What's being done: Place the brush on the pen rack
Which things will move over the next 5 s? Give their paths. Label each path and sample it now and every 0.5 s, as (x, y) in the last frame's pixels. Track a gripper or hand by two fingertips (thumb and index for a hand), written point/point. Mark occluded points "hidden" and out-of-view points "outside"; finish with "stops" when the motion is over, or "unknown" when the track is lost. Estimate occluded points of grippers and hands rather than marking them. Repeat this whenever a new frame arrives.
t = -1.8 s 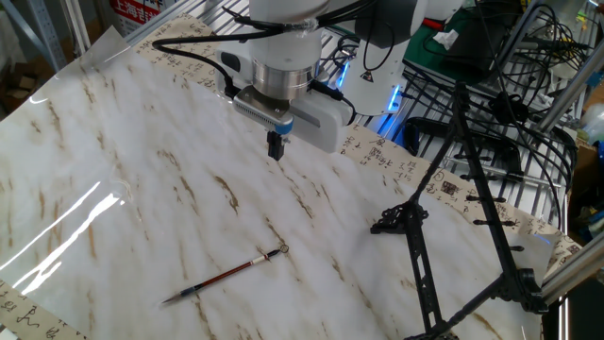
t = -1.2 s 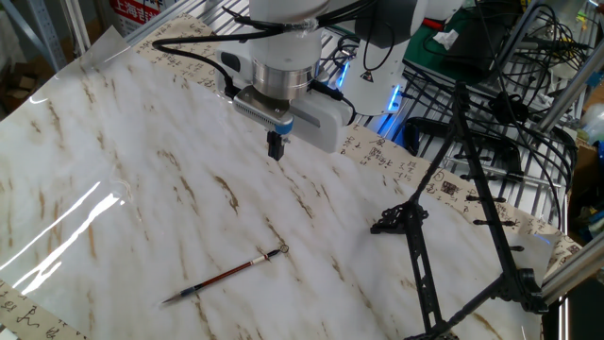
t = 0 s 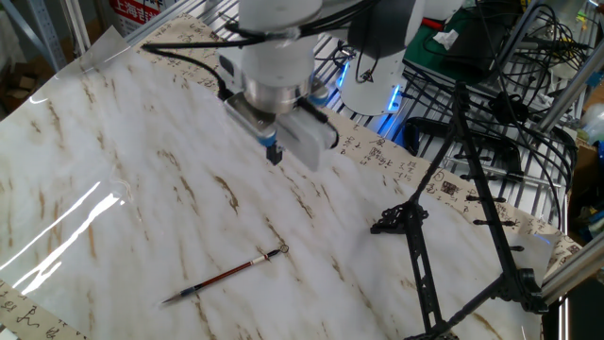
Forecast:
gripper: (273, 163)/(273, 163) (261, 182)/(261, 182) (245, 201)/(245, 201) (242, 202)/(242, 202) (244, 203)/(244, 203) (243, 204)/(243, 204) (243, 205)/(243, 205) (234, 214)/(234, 214) (231, 232)/(231, 232) (233, 243)/(233, 243) (230, 257)/(230, 257)

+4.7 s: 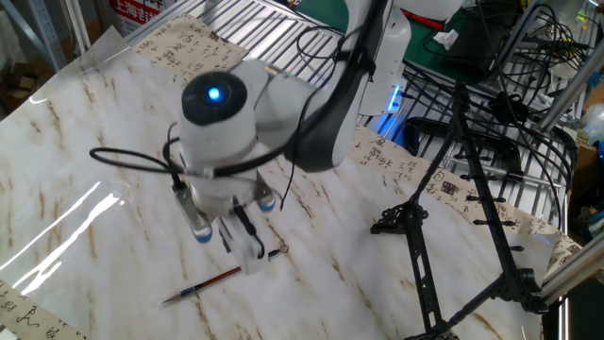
gripper: (232, 245)/(232, 245) (229, 262)/(229, 262) (229, 267)/(229, 267) (226, 270)/(226, 270) (226, 273)/(226, 273) stops

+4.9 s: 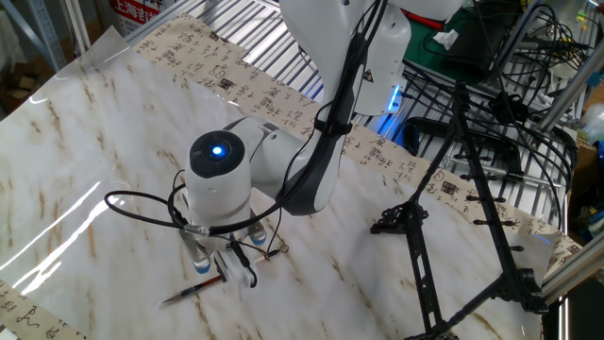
gripper: (226, 275)/(226, 275) (226, 275)/(226, 275) (226, 275)/(226, 275) (217, 259)/(237, 294) stops

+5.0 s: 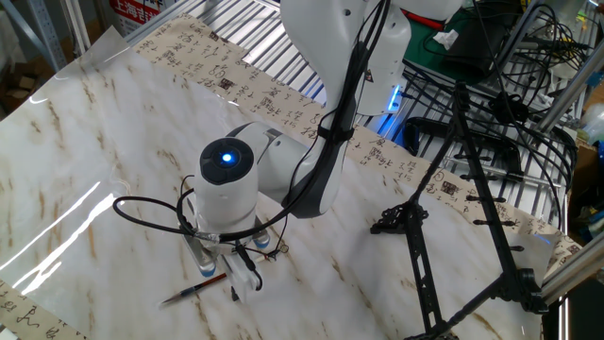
calligraphy brush: (226, 275) (226, 275) (226, 276) (226, 276) (227, 272) (227, 268) (236, 257) (272, 246) (293, 240) (303, 238) (310, 239)
gripper: (218, 261)/(238, 295) (218, 261)/(238, 295) (218, 261)/(238, 295) (218, 261)/(238, 295) (227, 277)/(228, 278) (228, 269)/(229, 270) (236, 259)/(237, 260) (259, 253)/(259, 254) (292, 243)/(292, 244) (303, 241)/(303, 242) (310, 242)/(310, 243)

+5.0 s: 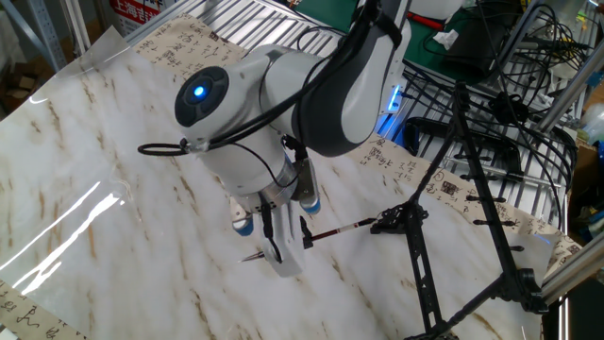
calligraphy brush: (310, 239) (315, 242) (315, 243) (315, 243) (312, 242) (311, 242) (317, 242) (330, 243) (363, 242) stops
gripper: (309, 242)/(310, 243) (314, 244)/(314, 245) (313, 246)/(313, 247) (313, 246)/(314, 247) (311, 244)/(311, 245) (311, 244)/(311, 245) (312, 244)/(312, 245) (335, 247)/(335, 248) (367, 244)/(367, 245) stops

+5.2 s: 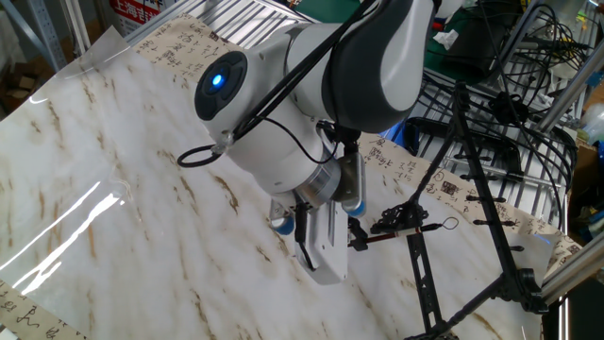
calligraphy brush: (365, 241) (363, 241) (360, 241) (351, 241) (328, 243) (313, 245) (318, 248) (324, 251) (325, 252) (328, 254) (332, 256)
human hand: outside outside outside outside outside (201, 223)/(252, 152) (205, 212)/(258, 144) (204, 193)/(265, 127) (168, 152)/(240, 88) (123, 110)/(210, 66) (117, 109)/(204, 73)
gripper: (364, 243)/(364, 245) (362, 244)/(362, 245) (359, 244)/(360, 245) (344, 244)/(344, 246) (327, 243)/(327, 244) (318, 245)/(319, 246) (319, 253)/(319, 254) (321, 253)/(322, 254) (323, 253)/(323, 254) (328, 255)/(328, 256) (335, 257)/(336, 258)

